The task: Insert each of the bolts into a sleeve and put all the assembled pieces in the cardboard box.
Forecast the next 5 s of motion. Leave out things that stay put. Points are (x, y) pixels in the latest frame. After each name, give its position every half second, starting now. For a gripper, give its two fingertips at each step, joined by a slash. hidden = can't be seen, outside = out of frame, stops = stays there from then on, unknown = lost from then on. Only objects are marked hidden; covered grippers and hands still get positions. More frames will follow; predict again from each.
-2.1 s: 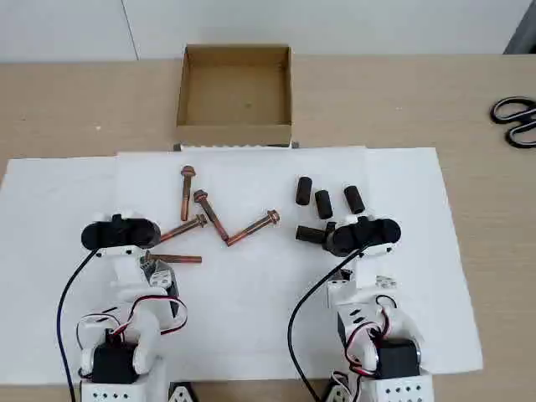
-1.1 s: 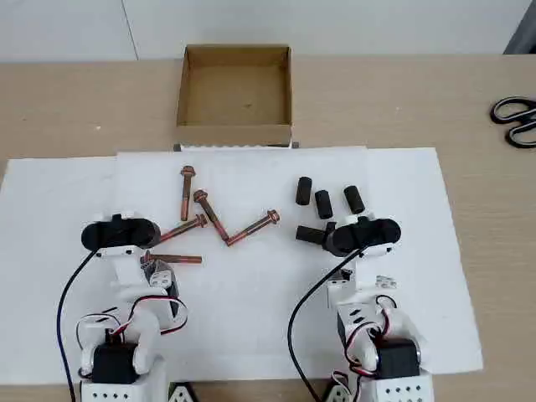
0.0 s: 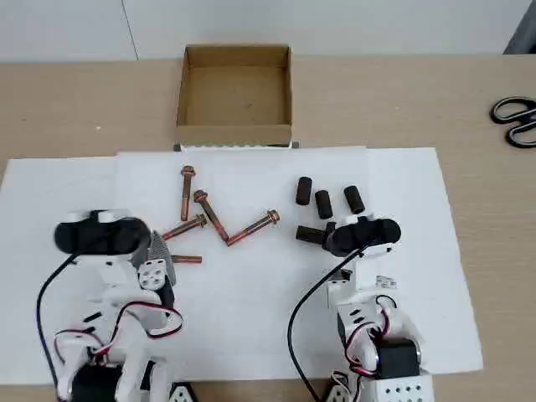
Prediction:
black cylindrical sleeve: (354, 199) (354, 199) (354, 199) (354, 199) (354, 199) (354, 199) (354, 199) (354, 199) (354, 199) (366, 195) (385, 187)
left gripper: (151, 232)/(157, 231) (121, 203)/(129, 203) (111, 211)/(120, 209) (110, 214)/(123, 216) (124, 224)/(140, 227) (130, 223)/(147, 228) (131, 223)/(148, 227) (131, 223)/(149, 228) (133, 227)/(150, 231) (143, 213)/(161, 217) (160, 189)/(178, 192)
right gripper: (332, 243)/(339, 240) (332, 243)/(339, 240) (359, 250)/(366, 248) (380, 244)/(389, 242) (370, 220)/(387, 217) (352, 194)/(378, 189) (337, 195)/(364, 190) (338, 199)/(363, 193) (344, 199)/(362, 194) (357, 194)/(374, 189) (376, 184)/(394, 181)

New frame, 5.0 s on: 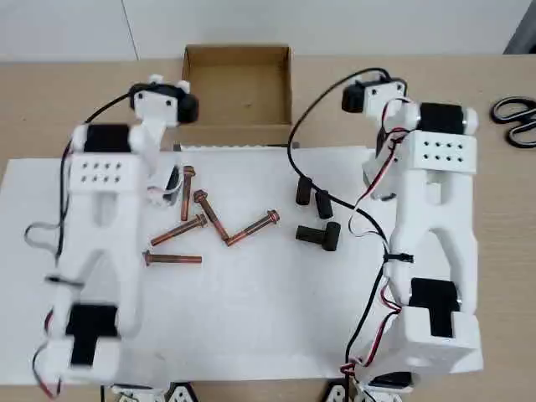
copper flange bolt: (186, 193) (186, 193) (186, 192) (185, 192) (185, 192) (202, 200) (220, 209) (224, 214) (212, 212) (207, 215) (223, 222)
black cylindrical sleeve: (385, 187) (400, 204) (403, 204) (404, 202) (405, 199) (373, 207) (342, 215) (318, 229) (302, 249) (274, 260) (263, 266)
left gripper: (160, 189)/(178, 192) (174, 176)/(194, 178) (176, 177)/(194, 179) (179, 178)/(193, 180) (182, 180)/(193, 182) (198, 186)/(209, 187) (215, 191)/(226, 191) (218, 194)/(231, 193) (202, 195)/(218, 191) (189, 200)/(205, 192) (204, 208)/(222, 200)
right gripper: (376, 184)/(394, 181) (391, 201)/(408, 198) (393, 201)/(411, 199) (394, 199)/(412, 196) (395, 196)/(413, 193) (364, 206)/(382, 202) (333, 216)/(350, 211) (310, 231)/(326, 225) (294, 253)/(310, 245) (267, 265)/(282, 254) (256, 272)/(271, 260)

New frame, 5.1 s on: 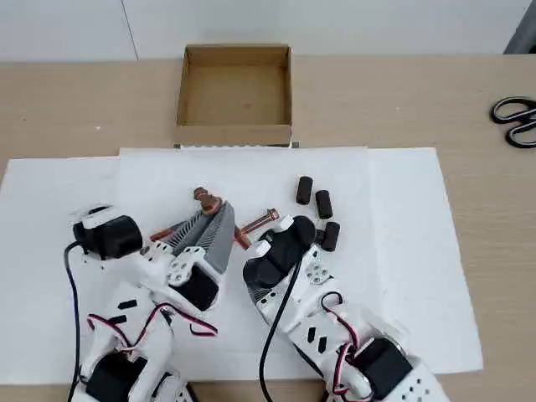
copper flange bolt: (228, 224) (226, 229) (229, 231) (234, 229) (237, 233) (245, 248) (247, 257) (256, 256) (273, 245) (291, 190) (285, 88)
black cylindrical sleeve: (262, 267) (259, 271) (256, 271) (255, 271) (256, 271) (256, 270) (255, 270) (262, 265) (277, 252) (294, 192) (286, 86)
left gripper: (209, 209)/(227, 202) (208, 215)/(226, 208) (213, 218)/(230, 209) (217, 214)/(234, 206) (221, 218)/(239, 212) (231, 237)/(249, 235) (230, 245)/(249, 254) (230, 238)/(252, 258) (208, 220)/(223, 227) (179, 210)/(186, 211) (178, 224)/(185, 224)
right gripper: (255, 273)/(270, 261) (251, 276)/(266, 265) (250, 277)/(264, 265) (248, 277)/(262, 265) (249, 277)/(263, 265) (249, 276)/(263, 264) (248, 276)/(262, 264) (255, 271)/(269, 259) (270, 257)/(285, 246) (286, 196)/(303, 188) (278, 89)/(295, 83)

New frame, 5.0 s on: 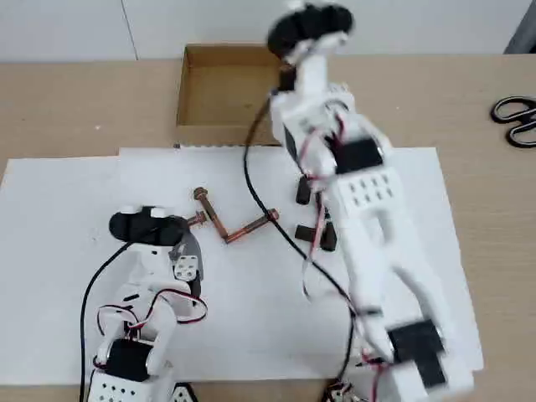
copper flange bolt: (285, 88) (265, 75) (273, 89) (280, 100) stops
black cylindrical sleeve: (286, 86) (265, 75) (273, 88) (281, 99) stops
black cylindrical sleeve: (323, 204) hidden hidden hidden (323, 204) (323, 204) (323, 204) (323, 204) (323, 204) (326, 194) (354, 182)
right gripper: (278, 89)/(295, 83) (256, 77)/(273, 72) (258, 77)/(280, 70) (263, 84)/(290, 75) (289, 104)/(316, 97) (301, 163)/(328, 157) (305, 187)/(331, 181) (307, 199)/(332, 194) (308, 204)/(332, 200) (318, 193)/(334, 189) (346, 179)/(363, 177)

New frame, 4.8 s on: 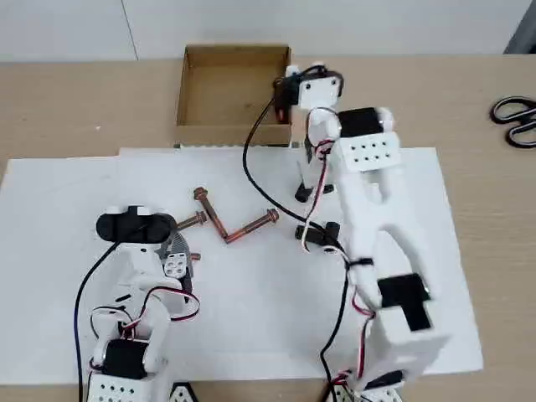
copper flange bolt: (253, 227) (253, 227) (253, 227) (253, 227) (253, 227) (253, 227) (253, 227) (253, 227) (251, 216) (248, 168) (209, 186)
black cylindrical sleeve: (326, 179) (397, 186) (403, 208) (408, 229) (403, 242) (399, 252) (399, 252) (399, 252) (404, 243) hidden (416, 239)
left gripper: (168, 227)/(175, 227) (183, 232)/(190, 234) (209, 214)/(219, 220) (232, 200)/(246, 210) (247, 202)/(263, 215) (258, 206)/(275, 222) (256, 214)/(269, 230) (258, 216)/(266, 227) (258, 204)/(265, 214) (258, 149)/(266, 159) (219, 161)/(230, 167)
right gripper: (317, 178)/(334, 173) (389, 182)/(406, 182) (395, 204)/(413, 205) (399, 224)/(417, 226) (395, 237)/(412, 239) (391, 247)/(409, 250) (391, 247)/(409, 250) (391, 247)/(409, 250) (396, 238)/(414, 240) (401, 236)/(420, 237) (407, 240)/(425, 240)

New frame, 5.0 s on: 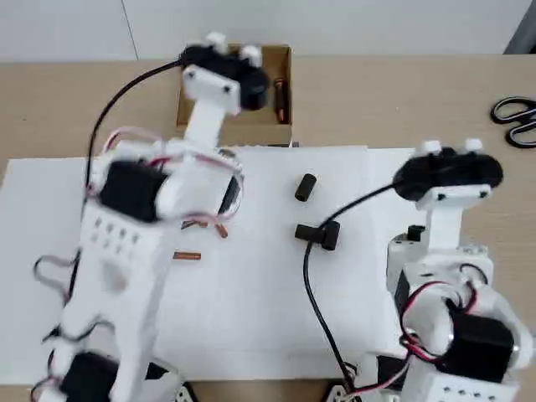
copper flange bolt: (209, 186) (201, 224) (200, 222) (202, 220) (218, 225) (237, 237) (239, 239) (241, 241) (249, 259) (252, 265) (258, 271)
black cylindrical sleeve: (416, 239) (362, 258) (312, 264) (269, 269) (258, 272) stops
left gripper: (219, 161)/(230, 167) (198, 208)/(214, 209) (188, 207)/(205, 205) (183, 207)/(200, 201) (196, 211)/(215, 202) (215, 222)/(236, 214) (218, 224)/(239, 217) (221, 227)/(242, 220) (232, 244)/(254, 242) (234, 251)/(256, 251) (244, 241)/(261, 275)
right gripper: (407, 240)/(425, 240) (353, 260)/(371, 255) (304, 268)/(320, 260) (262, 275)/(277, 264) (251, 279)/(265, 267) stops

